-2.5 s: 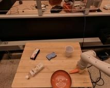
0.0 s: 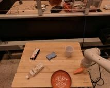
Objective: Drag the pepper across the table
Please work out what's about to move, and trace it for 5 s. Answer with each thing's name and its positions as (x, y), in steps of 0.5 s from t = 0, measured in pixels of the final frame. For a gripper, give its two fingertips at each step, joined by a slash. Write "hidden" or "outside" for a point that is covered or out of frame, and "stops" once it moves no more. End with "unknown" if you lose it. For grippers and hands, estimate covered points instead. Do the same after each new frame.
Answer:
orange carrot-shaped pepper: (79, 71) (80, 71) (80, 71) (81, 72) (80, 72) (80, 72) (79, 70) (79, 68) (79, 66) (78, 64) (78, 62)
robot's right gripper: (83, 71)/(82, 70) (83, 71)/(83, 70) (84, 71)/(83, 70) (84, 72)/(84, 71) (85, 73)/(83, 71) (83, 71)/(83, 71) (82, 70)/(82, 70) (82, 68)/(82, 67) (82, 66)/(81, 66) (82, 64)/(82, 63) (81, 62)/(81, 62)

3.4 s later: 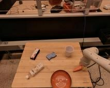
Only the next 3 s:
orange carrot-shaped pepper: (79, 69) (79, 67) (78, 65) (78, 62) (78, 60) (78, 58) (77, 56)
robot's right gripper: (82, 69)/(81, 68) (82, 67)/(81, 66) (82, 65)/(82, 64) (82, 63)/(81, 62) (82, 61)/(81, 60) (81, 58)/(81, 58) (80, 57)/(80, 56)

